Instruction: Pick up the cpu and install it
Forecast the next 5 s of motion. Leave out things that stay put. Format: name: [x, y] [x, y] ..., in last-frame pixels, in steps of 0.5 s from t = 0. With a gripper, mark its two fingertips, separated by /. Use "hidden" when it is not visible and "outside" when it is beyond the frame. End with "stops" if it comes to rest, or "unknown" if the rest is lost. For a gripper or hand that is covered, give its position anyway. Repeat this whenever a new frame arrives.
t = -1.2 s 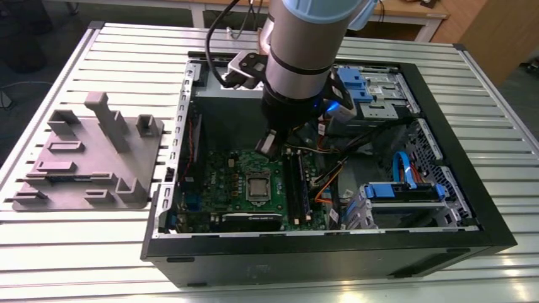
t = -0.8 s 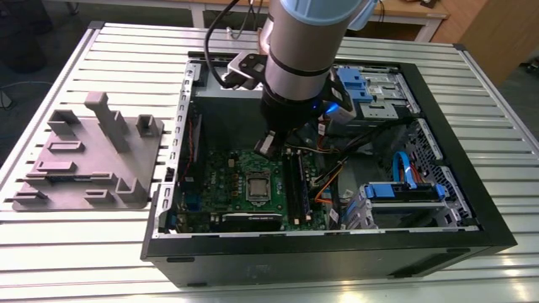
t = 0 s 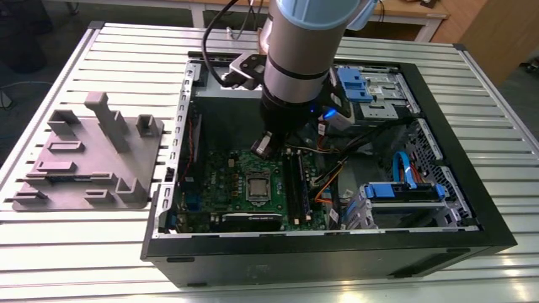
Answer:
gripper: [276, 160]/[276, 160] [276, 161]/[276, 161] [276, 162]/[276, 162] [276, 162]/[276, 162] [276, 165]/[276, 165] [276, 167]/[276, 167] [276, 169]/[276, 169] [276, 171]/[276, 171] [275, 173]/[275, 173] [276, 175]/[275, 175] [276, 178]/[276, 178]

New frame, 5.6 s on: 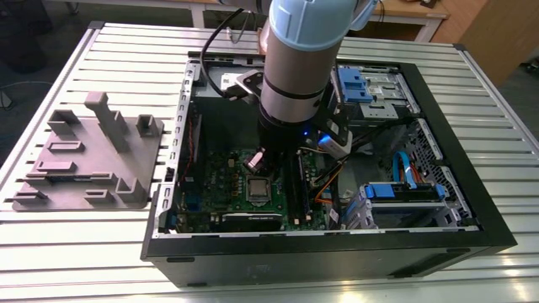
gripper: [276, 180]/[276, 180] [276, 181]/[276, 181] [276, 187]/[276, 187] [276, 191]/[276, 191] [277, 195]/[277, 195] [277, 199]/[277, 199] [277, 201]/[276, 201] [277, 203]/[277, 203] stops

